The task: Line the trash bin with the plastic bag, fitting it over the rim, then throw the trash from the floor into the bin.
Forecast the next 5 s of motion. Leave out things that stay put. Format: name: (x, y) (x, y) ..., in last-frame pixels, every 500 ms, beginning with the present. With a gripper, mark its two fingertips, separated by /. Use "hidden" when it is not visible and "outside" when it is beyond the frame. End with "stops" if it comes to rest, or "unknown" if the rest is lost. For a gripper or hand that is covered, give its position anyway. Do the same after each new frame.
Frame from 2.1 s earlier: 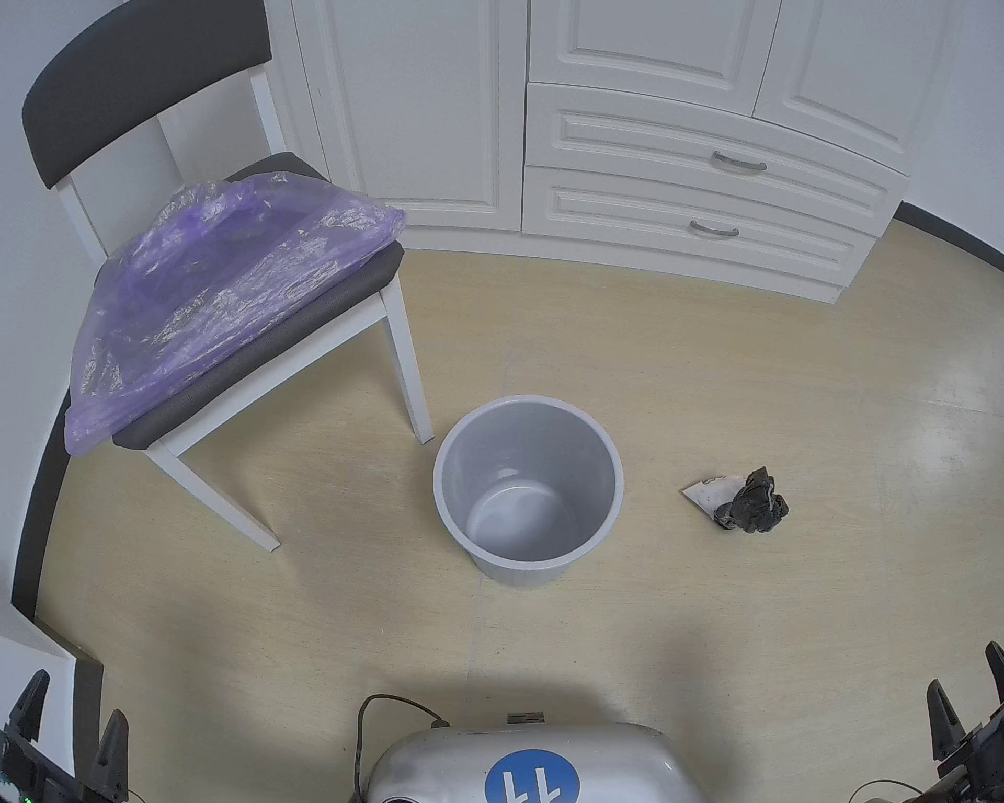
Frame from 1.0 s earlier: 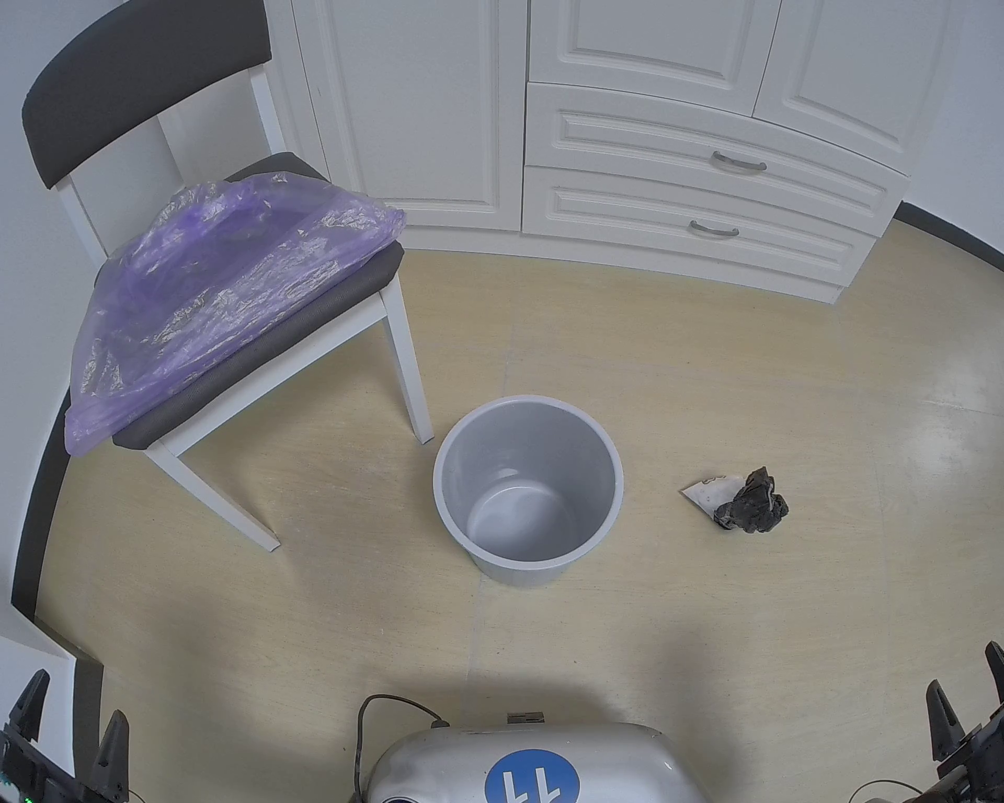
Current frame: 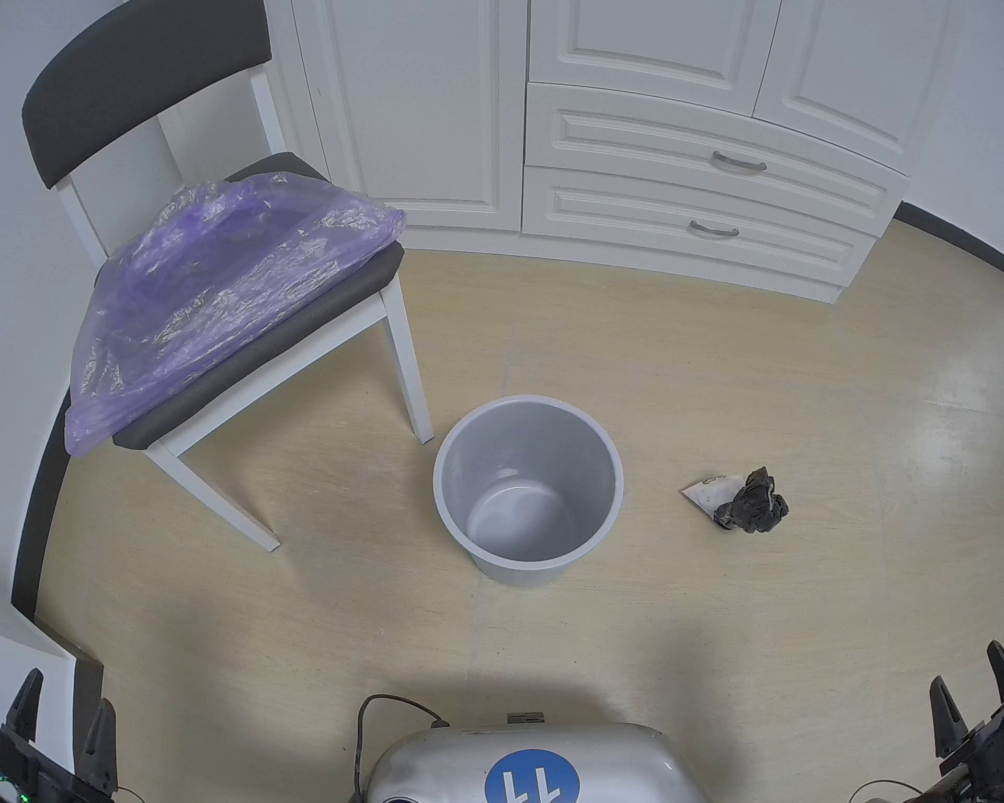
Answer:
robot's left gripper: (40, 673)/(105, 700) (25, 641)/(99, 700) (21, 643)/(93, 689) (22, 568)/(95, 606) (18, 502)/(91, 523) (13, 479)/(86, 494) outside/(63, 492) (1, 472)/(63, 486) (8, 469)/(63, 476) (22, 462)/(74, 459) (28, 442)/(78, 425)
robot's right gripper: (937, 680)/(990, 647) (936, 682)/(991, 642) (972, 651)/outside (955, 524)/outside (898, 344)/(956, 342) (873, 354)/(942, 333) (802, 287)/(864, 322) (733, 268)/(798, 316) (721, 268)/(786, 317) (723, 267)/(787, 316) (729, 260)/(793, 310)

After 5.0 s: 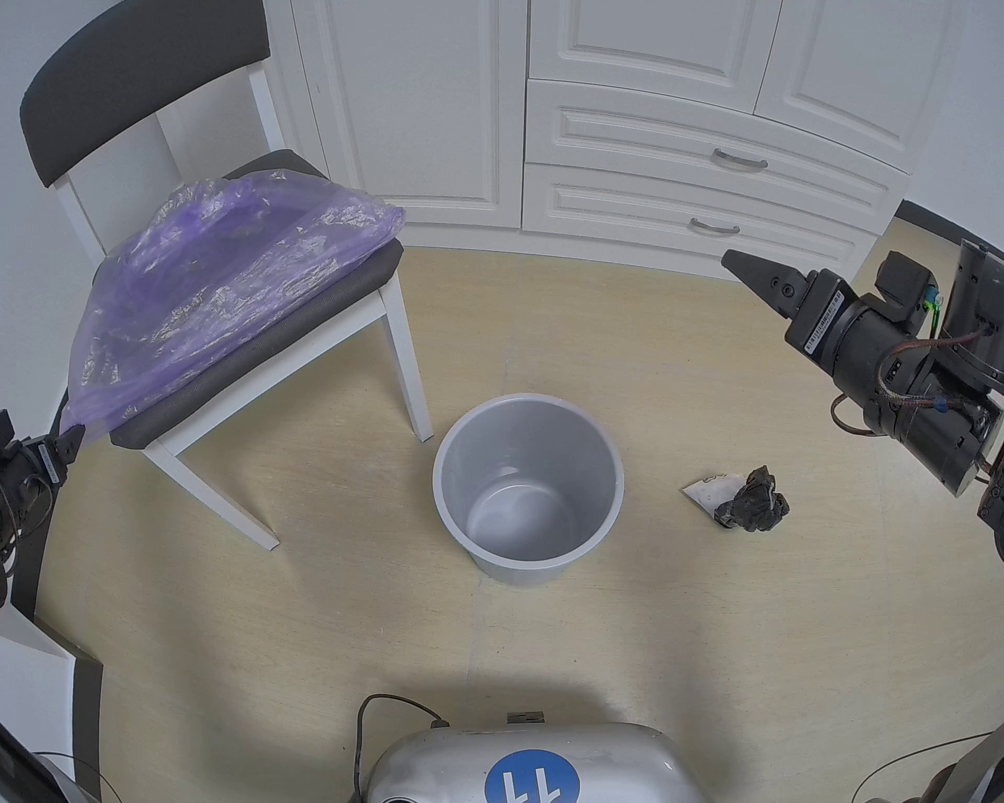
purple plastic bag: (215, 282) (218, 271) (220, 270) (218, 270) (241, 255) (271, 242) (294, 242) (301, 257) (307, 271) (315, 285) (330, 310)
robot's left gripper: (28, 442)/(78, 425) (22, 394)/(68, 366) (36, 381)/(58, 367) (54, 370)/(57, 369) (105, 332)/(108, 332) (195, 286)/(200, 284) (229, 267)/(234, 266) (257, 286)/(263, 286) (266, 288)/(272, 289) (285, 292)/(292, 293) (298, 290)/(305, 292)
robot's right gripper: (729, 260)/(793, 310) (742, 243)/(804, 298) (746, 241)/(806, 296) (740, 252)/(805, 299) (715, 269)/(799, 290) (711, 275)/(804, 297) (652, 319)/(758, 324) (603, 368)/(714, 361) (591, 386)/(700, 376) (579, 396)/(680, 393) (571, 431)/(665, 450)

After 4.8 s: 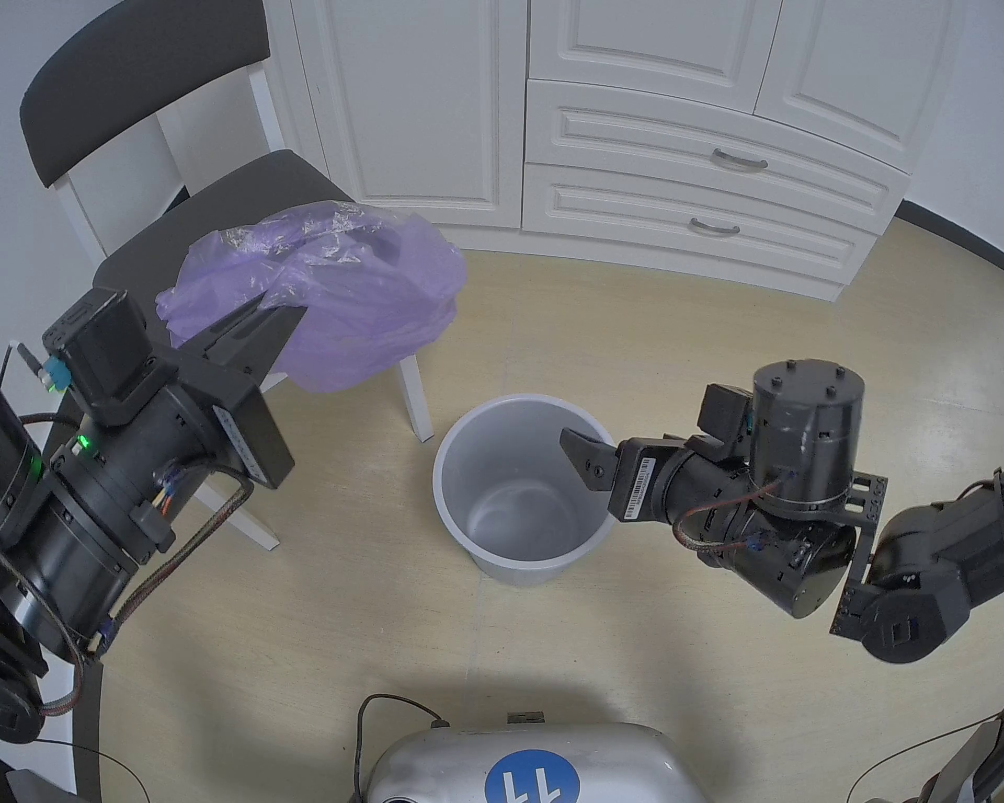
purple plastic bag: (322, 293) (342, 336) (336, 370) (340, 442) (354, 459) (373, 440) (393, 414) (405, 401) (407, 403) (407, 382) (408, 361)
robot's left gripper: (293, 292)/(300, 293) (307, 290)/(315, 292) (301, 281)/(309, 283) (314, 283)/(322, 285) (320, 275)/(328, 276) (316, 227)/(324, 226) (350, 177)/(359, 174) (356, 180)/(365, 178) (356, 181)/(365, 178) (354, 178)/(363, 175) (331, 158)/(339, 154)
robot's right gripper: (569, 433)/(665, 440) (571, 374)/(662, 409) (553, 455)/(652, 462) (495, 617)/(596, 585) (476, 719)/(569, 670) (443, 741)/(535, 686) (419, 707)/(515, 667) (441, 660)/(535, 631) (458, 621)/(552, 599) (469, 553)/(565, 551) (492, 504)/(575, 515)

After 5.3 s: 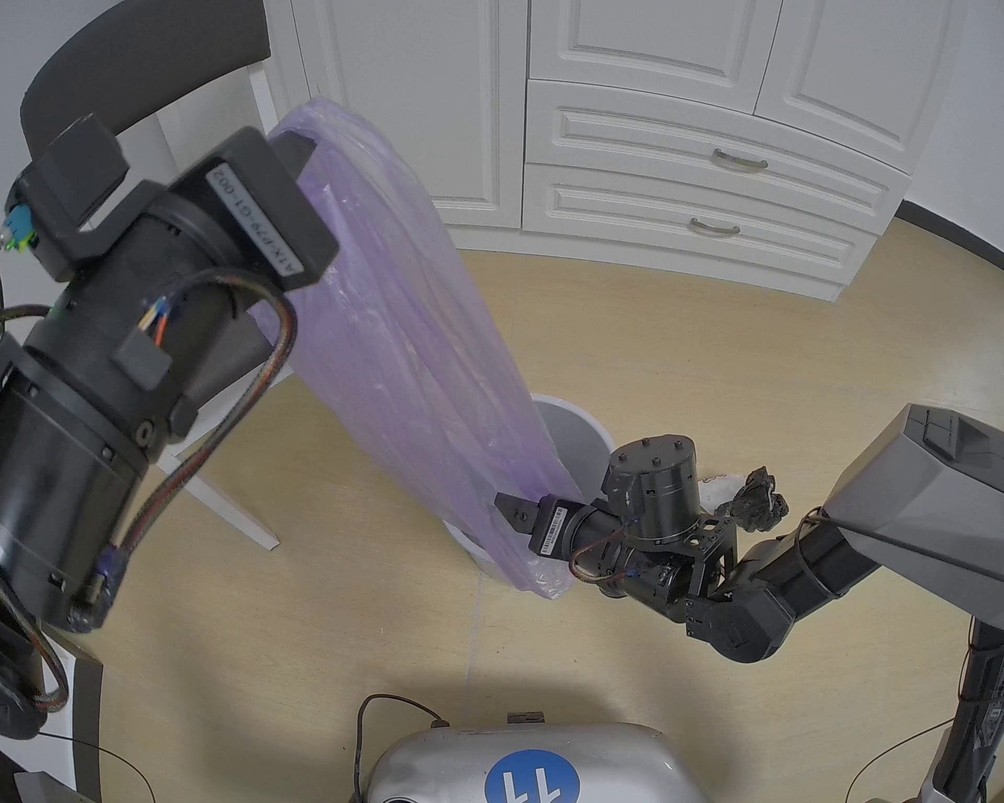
purple plastic bag: (408, 348) (389, 331) (371, 314) (365, 312) (362, 315) (361, 318) (381, 317) (429, 351) (496, 407) (527, 439) (528, 455)
robot's left gripper: (301, 132)/(309, 127) (257, 101)/(264, 96) (212, 91)/(218, 86) (197, 92)/(203, 87) (194, 92)/(200, 87) (196, 93)/(202, 88) (218, 103)/(224, 98) (259, 170)/(266, 167) (324, 360)/(330, 362) (288, 385)/(293, 387) (270, 373)/(275, 374)
robot's right gripper: (503, 500)/(578, 518) (510, 481)/(582, 504) (511, 478)/(582, 501) (513, 461)/(582, 486) (509, 489)/(567, 504) (504, 503)/(562, 517) (529, 504)/(532, 505) (580, 456)/(584, 456) (701, 419)/(705, 418) (774, 426)/(779, 423) (786, 476)/(790, 472)

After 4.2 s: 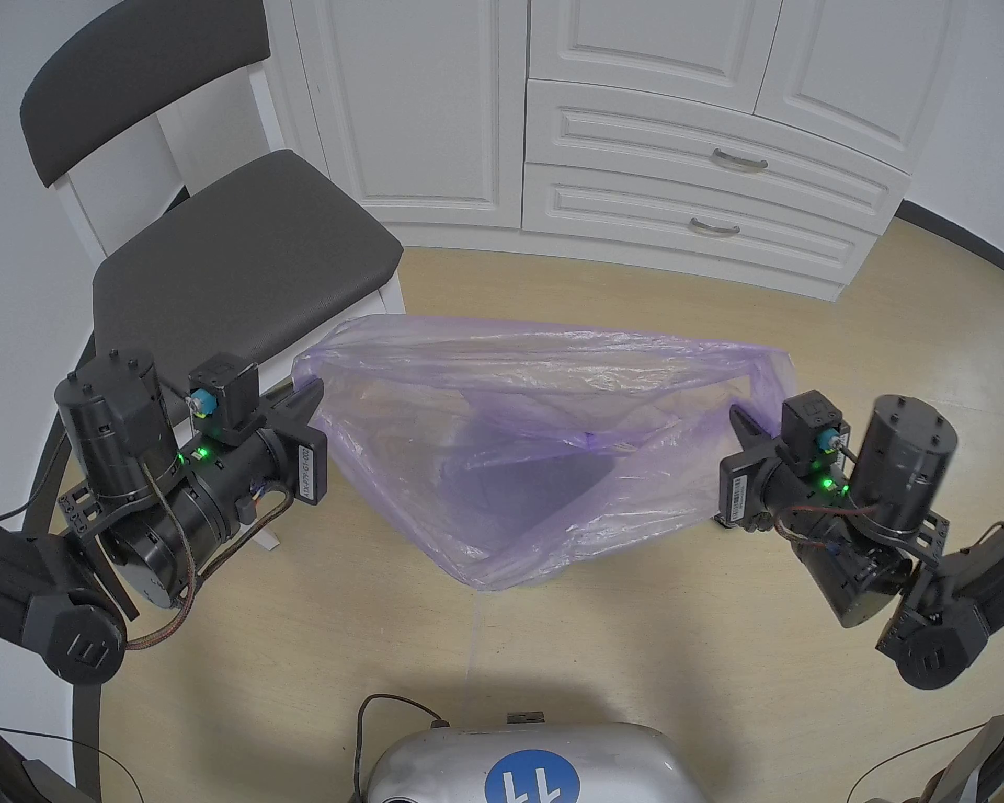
purple plastic bag: (525, 430) (527, 445) (529, 461) (530, 469) (530, 443) (541, 416) (537, 431) (532, 446) (528, 459) stops
robot's left gripper: (312, 383)/(318, 385) (279, 377)/(284, 379) (269, 375)/(274, 377) (261, 374)/(267, 376) (276, 328)/(281, 329) (355, 314)/(361, 316) (464, 322)/(471, 323) (506, 362)/(513, 363) (505, 381)/(511, 382) (502, 397)/(508, 398) (508, 401)/(514, 402)
robot's right gripper: (737, 411)/(742, 409) (781, 447)/(786, 444) (787, 488)/(791, 485) (800, 500)/(804, 496) (787, 478)/(791, 475) (728, 430)/(733, 428) (633, 403)/(638, 401) (588, 413)/(594, 412) (578, 429)/(583, 428) (566, 440)/(571, 439) (575, 441)/(580, 440)

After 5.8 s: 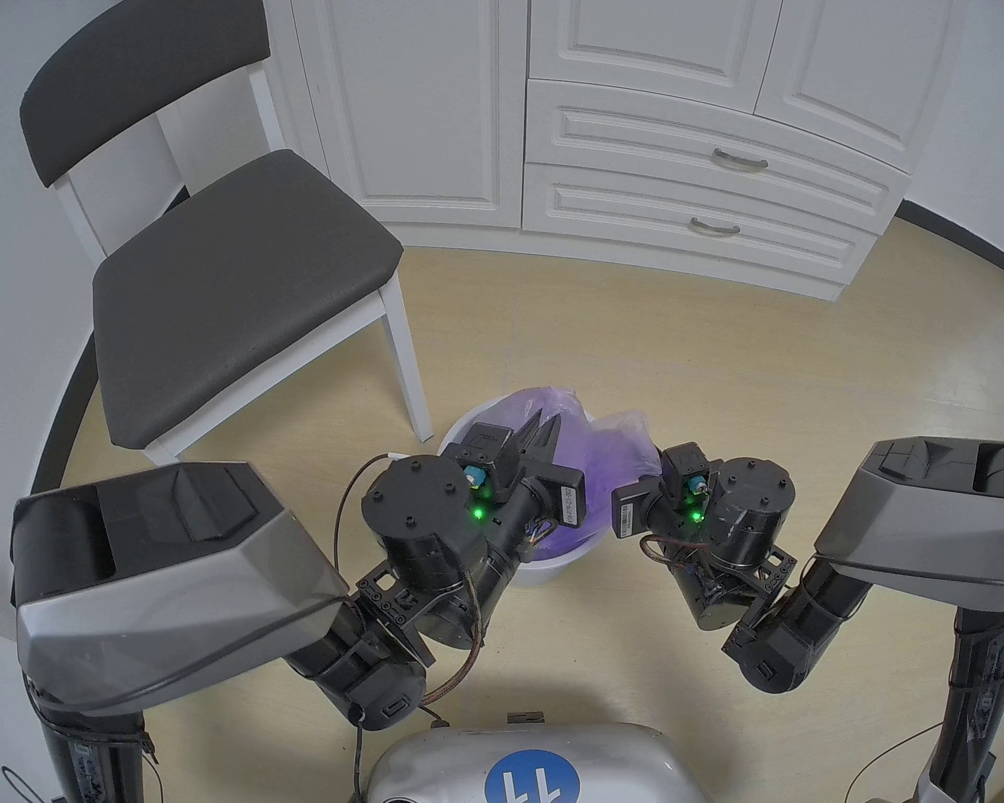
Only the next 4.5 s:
purple plastic bag: (557, 467) (546, 469) (536, 484) (531, 487) (529, 483) (531, 489) (533, 498) (537, 516) (540, 530) (540, 532)
robot's left gripper: (547, 414)/(552, 415) (492, 395)/(497, 395) (477, 421)/(482, 421) (455, 426)/(459, 426) (366, 420)/(371, 421) (352, 432)/(356, 433) (348, 463)/(352, 465) (345, 515)/(349, 518) (336, 526)/(339, 529) (345, 525)/(349, 528)
robot's right gripper: (637, 446)/(641, 445) (615, 435)/(619, 434) (596, 455)/(599, 455) (612, 446)/(616, 447) (675, 448)/(678, 447) (705, 482)/(708, 480) (703, 523)/(706, 522) (721, 550)/(724, 548) (730, 577)/(733, 574) (725, 570)/(728, 568)

